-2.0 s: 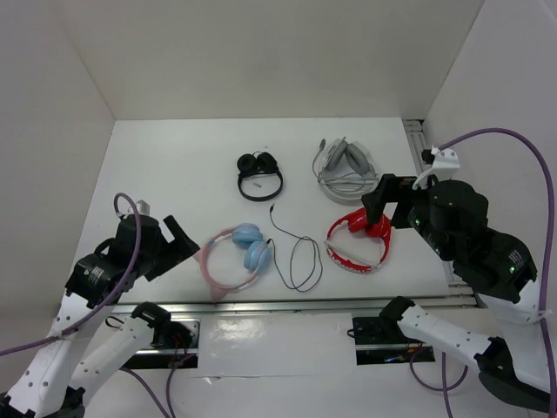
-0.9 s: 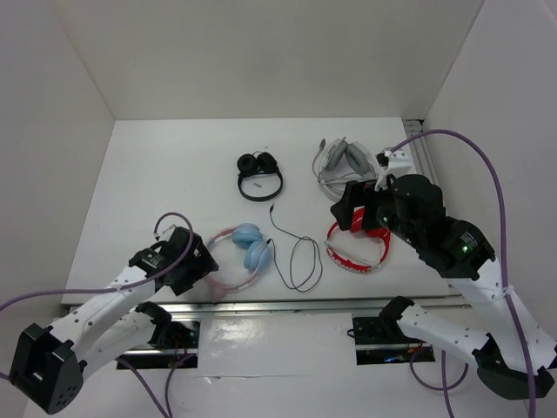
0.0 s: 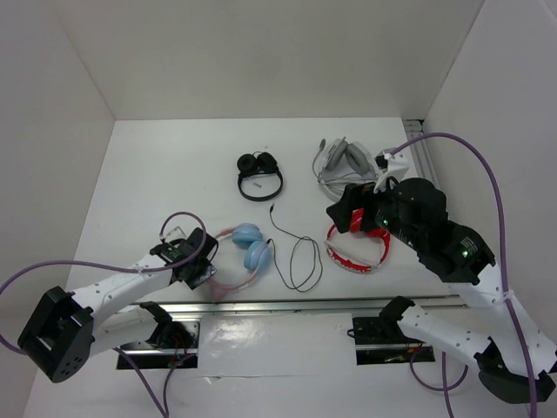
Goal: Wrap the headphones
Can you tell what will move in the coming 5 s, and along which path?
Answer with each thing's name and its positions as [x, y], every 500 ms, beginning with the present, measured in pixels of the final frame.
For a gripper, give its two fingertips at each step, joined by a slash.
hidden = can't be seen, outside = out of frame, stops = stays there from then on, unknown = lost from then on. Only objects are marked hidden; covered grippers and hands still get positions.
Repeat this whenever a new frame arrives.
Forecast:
pink and blue cat-ear headphones: [236, 259] [236, 260] [229, 240] [219, 187] [209, 169] [208, 165] [198, 158] [196, 149] [215, 165] [242, 209] [267, 245]
thin black headphone cable: [295, 254] [295, 254] [292, 248] [284, 232] [284, 225] [284, 221] [283, 215] [281, 209] [279, 213] [282, 236] [284, 250]
robot's left gripper: [201, 281]/[210, 274] [204, 281]/[208, 278] [184, 254]/[188, 251] [170, 200]/[175, 198] [161, 188]/[167, 186] [165, 185]/[170, 183] [154, 175]/[158, 172] [147, 166]/[152, 163] [159, 169]/[164, 167] [200, 191]/[205, 192] [232, 215]/[236, 218]
robot's right gripper: [329, 208]/[359, 201] [329, 208]/[359, 200] [322, 208]/[350, 198] [283, 226]/[302, 210] [262, 225]/[281, 203] [267, 220]/[277, 210] [273, 222]/[278, 218] [281, 228]/[281, 228] [277, 223]/[277, 223] [274, 235]/[274, 235] [306, 215]/[306, 215]

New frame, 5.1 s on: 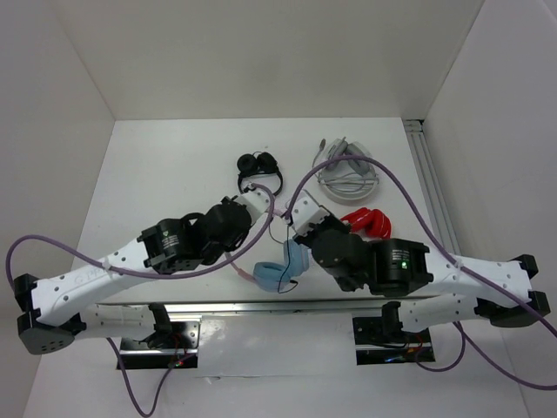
pink and blue cat-ear headphones: [272, 253] [274, 260] [274, 254] [276, 232] [281, 214] [257, 169] [231, 146] [234, 138] [219, 141] [224, 167] [237, 196]
thin black headphone cable: [285, 253] [298, 251] [298, 250] [295, 236] [298, 218] [278, 184] [254, 163] [255, 165] [237, 180] [242, 199] [250, 209]
robot's left gripper: [235, 217]/[239, 221] [245, 231]/[248, 235] [239, 221]/[242, 225] [235, 204]/[239, 207] [237, 197]/[241, 199] [207, 166]/[212, 165] [179, 152]/[184, 150] [182, 147]/[188, 145] [164, 147]/[169, 144] [176, 174]/[181, 173] [195, 191]/[200, 191]
robot's right gripper: [313, 208]/[313, 208] [317, 176]/[317, 176] [309, 180]/[309, 180] [295, 184]/[295, 184] [264, 195]/[266, 192] [261, 208]/[265, 202] [262, 222]/[263, 221] [256, 236]/[256, 236] [253, 267]/[253, 267] [243, 246]/[243, 246] [248, 213]/[248, 213]

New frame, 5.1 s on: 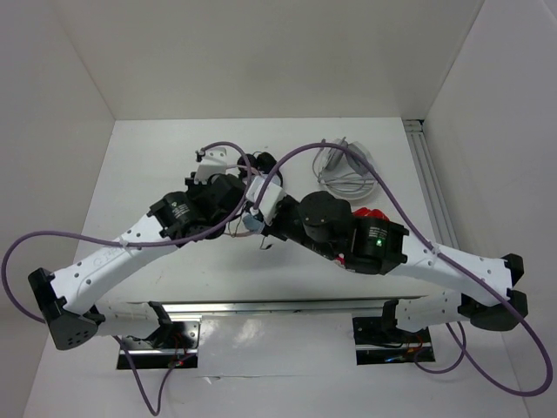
pink and blue cat-ear headphones: [239, 202] [250, 224] [254, 235] [258, 235] [257, 230] [255, 215] [247, 188] [248, 185] [247, 185] stops
thin black headphone cable: [252, 211] [264, 226] [264, 235] [266, 233] [264, 228] [263, 211] [254, 180] stops
robot's left gripper: [198, 196]/[203, 196] [207, 216]/[212, 217] [214, 217]/[219, 220] [210, 206]/[214, 209] [210, 207]/[215, 209] [207, 197]/[212, 199] [194, 178]/[199, 179] [195, 178]/[200, 178] [192, 177]/[198, 178] stops
robot's right gripper: [256, 205]/[256, 205] [277, 186]/[277, 186] [295, 174]/[295, 174] [290, 170]/[290, 170] [273, 178]/[274, 176] [267, 180]/[271, 176] [268, 200]/[272, 195] [268, 204]/[274, 197] [264, 206]/[270, 198] [262, 207]/[267, 201] [259, 206]/[263, 200]

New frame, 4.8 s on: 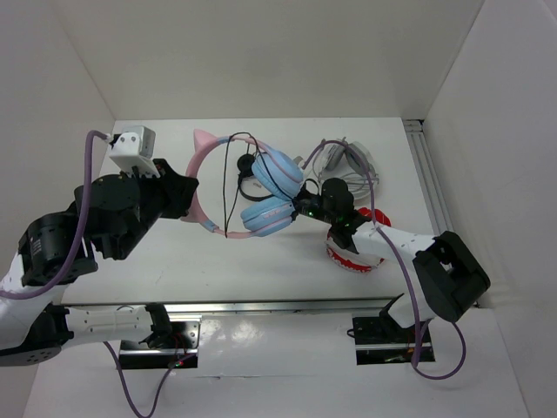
pink and blue cat-ear headphones: [245, 185] [243, 185] [239, 187] [239, 187] [241, 186] [239, 187] [238, 187] [233, 184] [223, 176] [237, 165] [247, 172]
thin black headphone cable: [253, 179] [251, 179] [246, 180] [246, 181] [248, 181] [247, 182] [246, 182] [242, 180] [232, 174] [244, 177] [253, 184]
robot's left gripper: [191, 179]/[196, 179] [189, 180]/[194, 180] [185, 182]/[190, 182] [186, 183]/[191, 183] [189, 183]/[194, 183] [187, 184]/[192, 184] [185, 184]/[190, 184] [185, 184]/[190, 184] [171, 185]/[176, 183] [192, 178]/[197, 176] [204, 182]/[209, 181]
robot's right gripper: [261, 204]/[265, 199] [256, 210]/[260, 204] [250, 210]/[254, 204] [242, 213]/[248, 204] [230, 220]/[237, 209] [237, 215]/[239, 214] [237, 222]/[241, 217] [240, 220]/[241, 219] [243, 238]/[243, 237] [248, 264]/[249, 262] [248, 262]/[248, 261]

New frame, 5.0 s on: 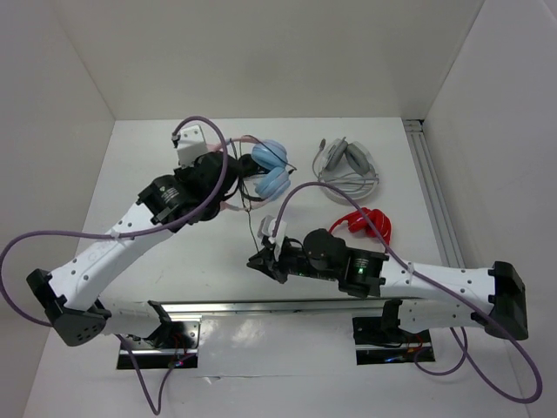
pink and blue cat-ear headphones: [247, 172] [258, 210] [266, 246] [267, 266] [268, 274] [268, 275] [265, 276] [263, 275] [264, 268] [265, 248] [265, 228]
thin black headphone cable: [253, 184] [264, 216] [271, 249] [272, 272] [271, 282] [271, 281] [268, 282] [266, 282] [270, 272] [272, 250] [273, 227]
robot's left gripper: [203, 181]/[208, 179] [221, 198]/[225, 198] [241, 217]/[245, 220] [247, 235]/[250, 239] [248, 241]/[251, 244] [247, 244]/[249, 247] [244, 242]/[247, 246] [241, 241]/[244, 245] [240, 235]/[243, 238] [240, 216]/[243, 219] [237, 210]/[240, 212]
robot's right gripper: [247, 263]/[248, 261] [259, 255]/[259, 254] [268, 254]/[269, 252] [279, 261]/[280, 259] [289, 259]/[290, 256] [299, 252]/[303, 246] [306, 245]/[312, 236] [312, 240]/[321, 228] [312, 231]/[338, 209] [323, 218]/[356, 200] [323, 219]/[357, 202]

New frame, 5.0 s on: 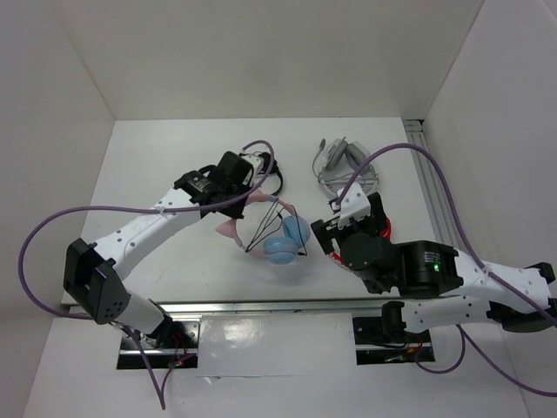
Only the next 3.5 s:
pink and blue cat-ear headphones: [265, 228] [267, 234] [271, 241] [272, 238] stops
robot's left gripper: [236, 210]/[240, 212] [226, 232]/[230, 232] [233, 243]/[237, 242] [237, 244]/[241, 243] [233, 235]/[249, 229] [196, 216]/[226, 207] [144, 254]/[174, 247] [145, 257]/[175, 251]
robot's right gripper: [323, 219]/[357, 202] [324, 222]/[358, 205] [319, 226]/[352, 208] [317, 227]/[349, 209] [314, 229]/[347, 210] [320, 218]/[357, 206] [357, 219]/[392, 213] [376, 217]/[411, 214]

